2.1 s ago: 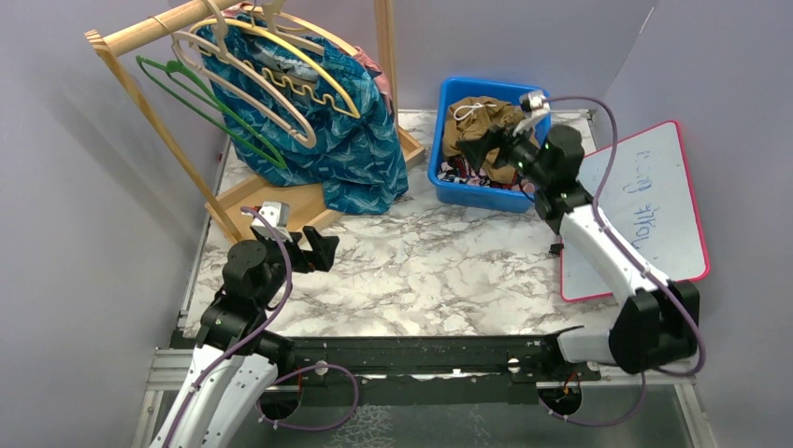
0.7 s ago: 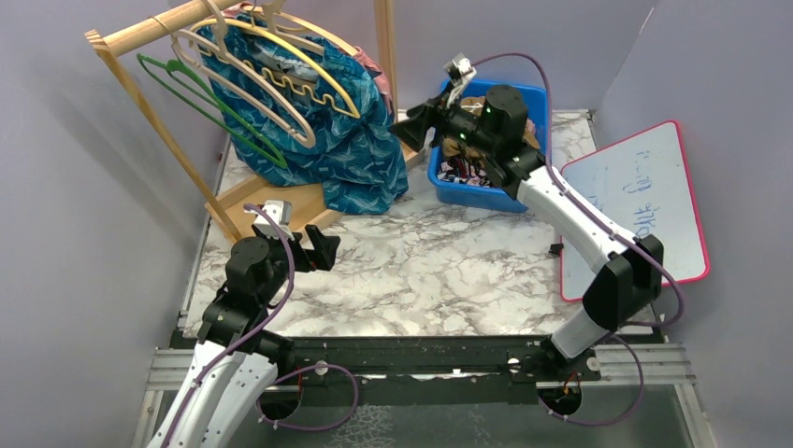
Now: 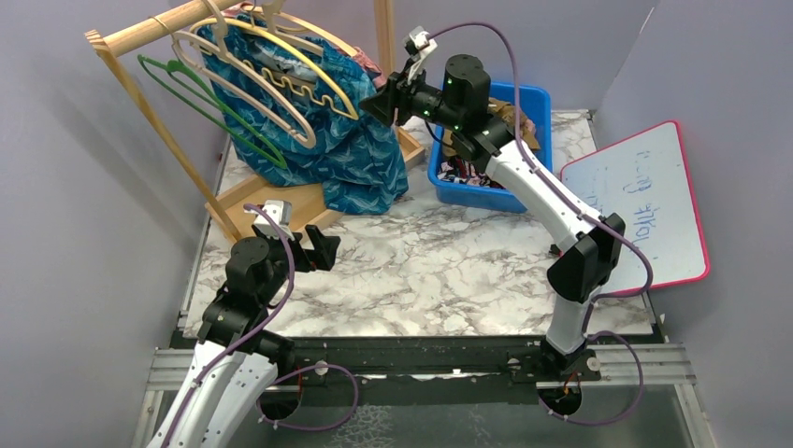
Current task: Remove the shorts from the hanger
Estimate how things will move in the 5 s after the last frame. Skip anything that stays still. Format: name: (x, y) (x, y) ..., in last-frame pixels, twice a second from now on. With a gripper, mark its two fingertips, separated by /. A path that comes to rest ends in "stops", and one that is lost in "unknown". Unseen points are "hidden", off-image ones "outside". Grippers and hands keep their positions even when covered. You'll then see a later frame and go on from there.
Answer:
teal patterned shorts: (312, 121) (313, 122) (315, 124) (322, 131) (318, 131) (314, 130) (312, 129) (315, 126) (315, 126) (326, 147) (345, 201)
beige hanger: (283, 52) (283, 55) (284, 60) (291, 61) (287, 57) (282, 54) (280, 51) (285, 47) (285, 44) (307, 73) (348, 172)
robot's right gripper: (357, 105)/(368, 96) (344, 106)/(353, 96) (327, 118)/(337, 106) (318, 103)/(329, 90) (316, 102)/(322, 96) (321, 97)/(323, 95) (318, 81)/(320, 80) (327, 82)/(329, 81) (330, 79)/(332, 78) (357, 112)/(359, 111) (404, 190)/(406, 189)

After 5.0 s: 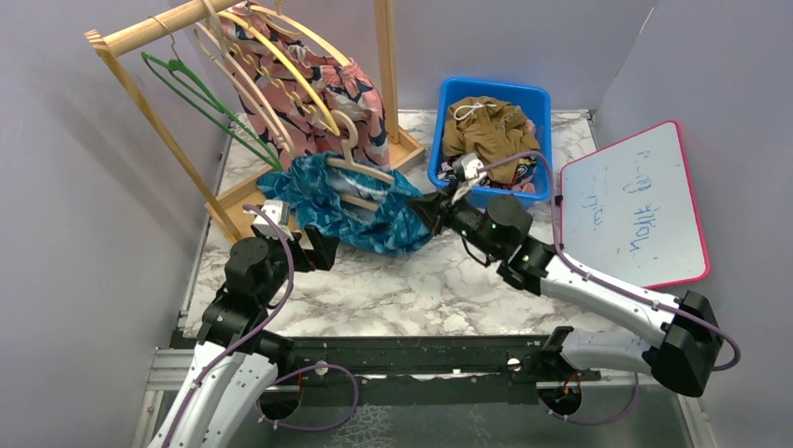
teal patterned shorts: (347, 205) (356, 226) (362, 239) (363, 244) (363, 248) (363, 249) (363, 250) (362, 252) (360, 254) stops
beige hanger: (352, 181) (362, 215) (367, 240) (364, 249) (360, 258) (359, 260) (358, 264) (354, 265) (351, 262) (347, 271) (346, 271)
robot's left gripper: (302, 233)/(337, 236) (302, 233)/(337, 236) (324, 224)/(353, 230) (348, 237)/(368, 237) (350, 230)/(362, 230) (355, 232)/(359, 232) (356, 234)/(359, 235) (354, 236)/(358, 236) (349, 228)/(353, 229) (347, 240)/(351, 242) (344, 240)/(348, 241)
robot's right gripper: (408, 198)/(409, 197) (435, 242)/(436, 241) (426, 265)/(427, 264) (423, 266)/(424, 265) (420, 270)/(421, 269) (419, 271)/(420, 270) (418, 274)/(418, 272) (413, 270)/(420, 261) (406, 268)/(416, 253) (390, 267)/(398, 256) (392, 273)/(398, 264)

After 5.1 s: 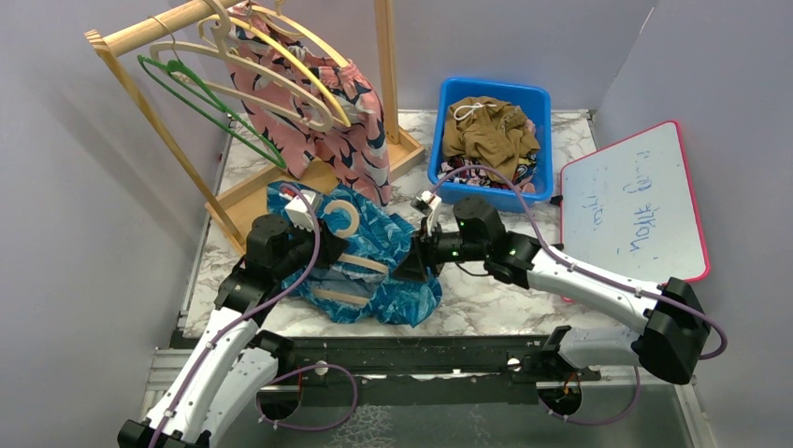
beige hanger: (346, 271) (346, 267) (348, 260) (348, 257) (348, 260) (349, 261) (350, 261) (352, 260) (355, 259) (357, 253) (358, 251)
robot's left gripper: (344, 240)/(348, 241) (343, 239)/(347, 241) (338, 236)/(342, 237) (332, 235)/(337, 236) (331, 237)/(336, 238) (333, 238)/(337, 239) (332, 238)/(336, 239) (334, 239)/(339, 240) (329, 236)/(347, 240) stops
robot's right gripper: (392, 274)/(399, 265) (400, 267)/(401, 266) (439, 244)/(440, 244) (446, 248)/(447, 248) (439, 258)/(441, 258) (438, 251)/(454, 241) (417, 288)/(429, 272) (418, 284)/(420, 280) (424, 282)/(424, 281) (428, 270)/(429, 270) (427, 269)/(428, 269)

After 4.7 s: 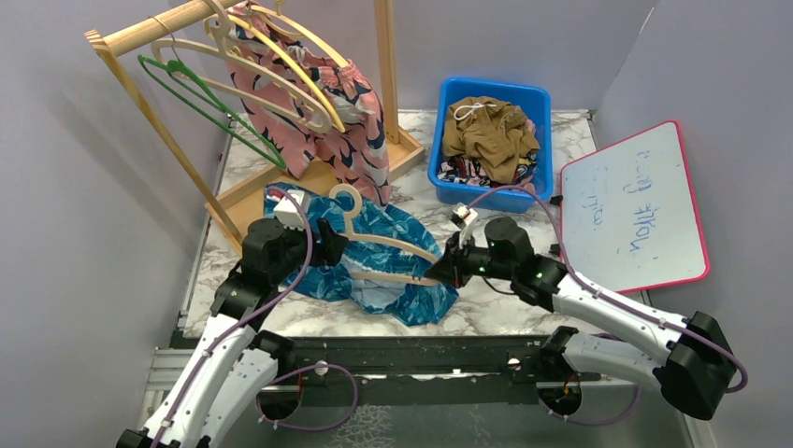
beige hanger: (358, 251) (359, 251) (367, 249) (387, 242) (419, 217) (418, 187) (388, 156) (356, 120) (324, 84) (298, 65) (282, 58)
robot's left gripper: (322, 234)/(347, 238) (327, 245)/(346, 246) (331, 247)/(331, 247) (324, 247)/(324, 247) (319, 246)/(319, 246) (327, 247)/(327, 247) stops
robot's right gripper: (427, 270)/(428, 269) (427, 271)/(428, 270) (436, 270)/(436, 269) (464, 271)/(464, 270) (488, 254)/(489, 253) (495, 236)/(496, 235) (451, 208)/(452, 207) (429, 174)/(430, 173) (398, 120)/(399, 119) (363, 96)/(364, 95) (351, 98)/(352, 97)

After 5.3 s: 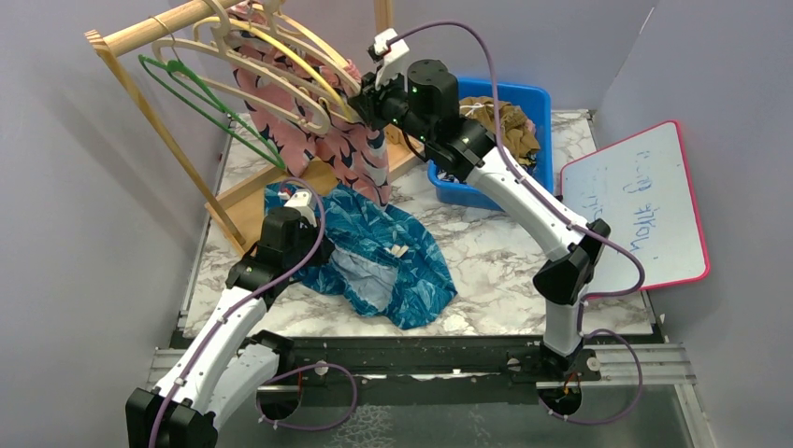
teal patterned shorts: (364, 256) (364, 256) (364, 256) (364, 256) (364, 252) (364, 249) (365, 254) (365, 254) (373, 258) (402, 260) (432, 253)
robot's left gripper: (333, 245)/(333, 245) (335, 245)/(335, 245) (336, 244)/(336, 244) (333, 242)/(333, 242) (331, 242)/(332, 242) (313, 237)/(340, 237) stops
robot's right gripper: (347, 102)/(350, 100) (378, 158)/(403, 138) (394, 267)/(410, 245) (359, 324)/(370, 297) (363, 289)/(363, 288) (368, 262)/(369, 261) (358, 263)/(382, 240) (353, 268)/(375, 243) (368, 267)/(378, 257) (412, 251)/(413, 250) (441, 231)/(442, 230)

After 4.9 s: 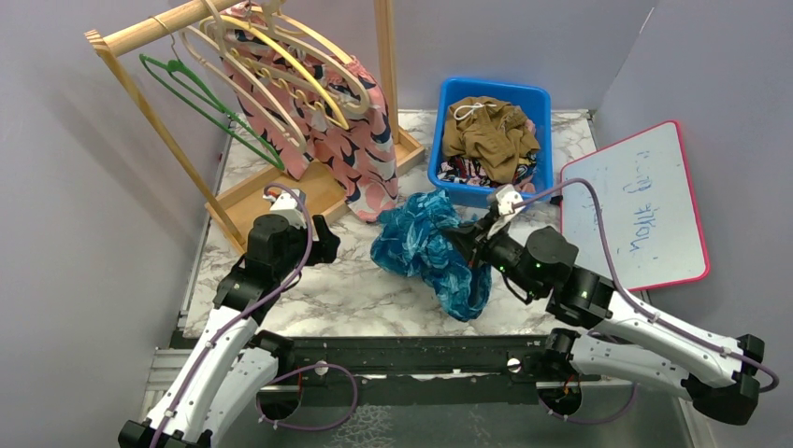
teal patterned shorts: (432, 251) (431, 259) (425, 260) (427, 261) (451, 239) (487, 157) (502, 126) (498, 142) stops
robot's right gripper: (444, 228)/(445, 227) (423, 239)/(438, 232) (403, 249)/(432, 236) (428, 255)/(430, 254) (458, 230)/(460, 230) (490, 148)/(493, 147) (526, 86)/(529, 86) (492, 150)/(497, 150) (489, 136)/(513, 136) (470, 145)/(496, 142) (409, 150)/(426, 132)

